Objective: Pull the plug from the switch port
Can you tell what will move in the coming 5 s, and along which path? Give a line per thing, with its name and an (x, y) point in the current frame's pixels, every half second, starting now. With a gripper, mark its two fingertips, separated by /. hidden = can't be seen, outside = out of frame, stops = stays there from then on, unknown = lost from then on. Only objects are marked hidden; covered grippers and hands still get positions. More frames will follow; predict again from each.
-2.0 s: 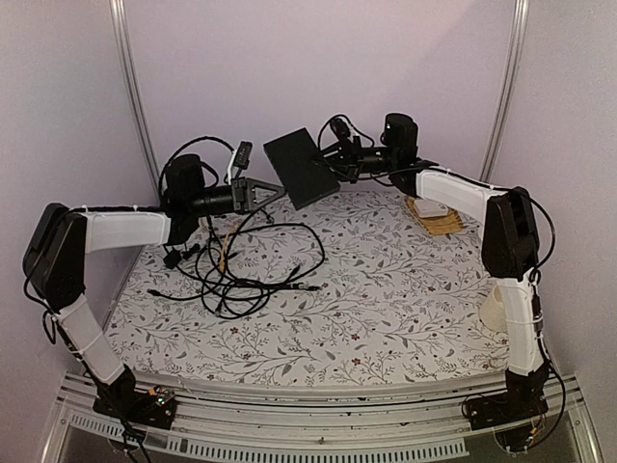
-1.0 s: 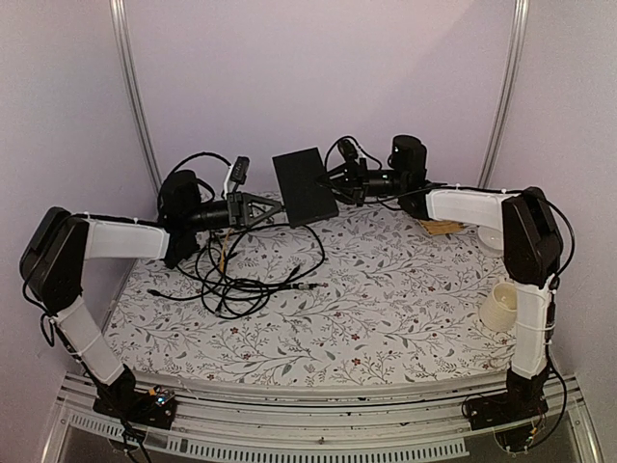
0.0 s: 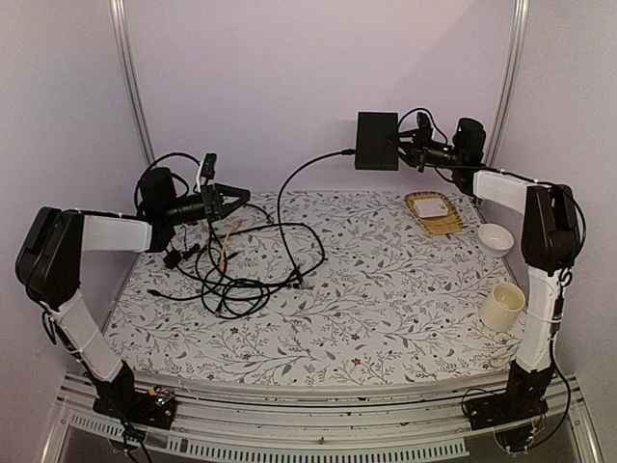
black network switch: (377, 141) (353, 152) (336, 161) (321, 169) (316, 172) (314, 172) (313, 171) (313, 169) (314, 167) stops
black ethernet cable: (292, 210) (289, 214) (281, 224) (272, 232) (267, 235) (265, 236) (263, 237) (259, 238) (257, 238) stops
robot's left gripper: (249, 198)/(249, 195) (254, 197)/(254, 191) (293, 208)/(293, 201) (287, 201)/(292, 190) (284, 198)/(288, 187) (284, 195)/(287, 186) (285, 192)/(287, 185) (286, 189)/(287, 183) (287, 184)/(287, 179) (287, 181)/(287, 178) (286, 178)/(286, 177)
robot's right gripper: (384, 139)/(384, 146) (362, 146)/(362, 153) (341, 163)/(341, 170) (331, 167)/(331, 174) (328, 167)/(328, 174) (325, 168)/(325, 175) (324, 167)/(324, 174) (324, 167)/(324, 174) (325, 163)/(324, 170) stops

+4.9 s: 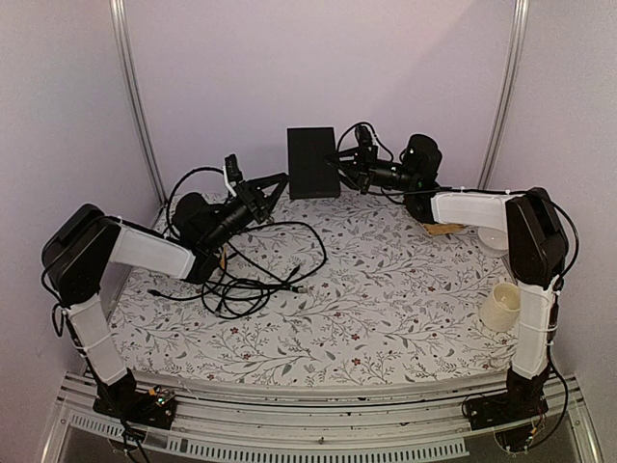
black network switch: (313, 163) (313, 165) (313, 172) (313, 179) (323, 179) (360, 167) (357, 195) (351, 221) (349, 243) (333, 250) (311, 253)
black ethernet cable: (254, 237) (253, 239) (251, 243) (249, 247) (244, 247) (224, 241) (222, 256) (224, 268) (225, 270) (222, 271) (218, 271)
tangle of black cables: (241, 270) (241, 270) (241, 270) (241, 270) (241, 270) (241, 270) (241, 270) (241, 270) (241, 270) (234, 271) (225, 273)
robot's left gripper: (286, 178)/(286, 177) (286, 180)/(286, 179) (285, 188)/(285, 186) (282, 193)/(282, 191) (283, 197)/(283, 195) (247, 172)/(247, 170) (232, 198)/(232, 196) (219, 229)/(222, 215) (216, 218)/(219, 197) (229, 210)/(234, 190) (229, 219)/(234, 199)
robot's right gripper: (325, 160)/(324, 167) (324, 162)/(323, 169) (328, 168)/(327, 174) (328, 174)/(327, 180) (331, 177)/(330, 183) (372, 163)/(371, 170) (368, 190)/(367, 197) (360, 216)/(362, 222) (358, 243)/(361, 249) (341, 246)/(345, 252) (318, 246)/(327, 258)

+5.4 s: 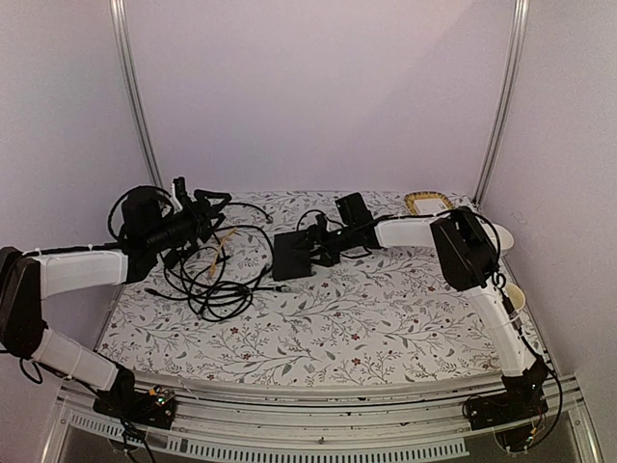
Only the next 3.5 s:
black network switch: (292, 255) (280, 262) (275, 266) (275, 266) (262, 264) (241, 251) (234, 242) (233, 241)
black ethernet cable: (214, 272) (205, 273) (201, 274) (201, 274) (197, 273) (189, 267) (180, 261) (179, 260)
tangle of black cables: (217, 275) (207, 276) (202, 277) (202, 277) (198, 276) (189, 270) (179, 264) (177, 263)
short orange cable: (220, 251) (215, 253) (212, 255) (212, 255) (211, 253) (202, 247) (194, 243) (193, 242)
robot's left gripper: (224, 216)/(231, 197) (241, 216)/(251, 199) (260, 229)/(274, 215) (298, 254)/(318, 251) (279, 273)/(304, 277) (256, 258)/(282, 261) (248, 243)/(272, 242) (251, 222)/(275, 218)
robot's right gripper: (292, 250)/(305, 262) (278, 263)/(294, 275) (306, 256)/(324, 269) (356, 257)/(370, 267) (362, 246)/(378, 254) (362, 248)/(379, 255) (364, 251)/(381, 258) (361, 236)/(381, 243)

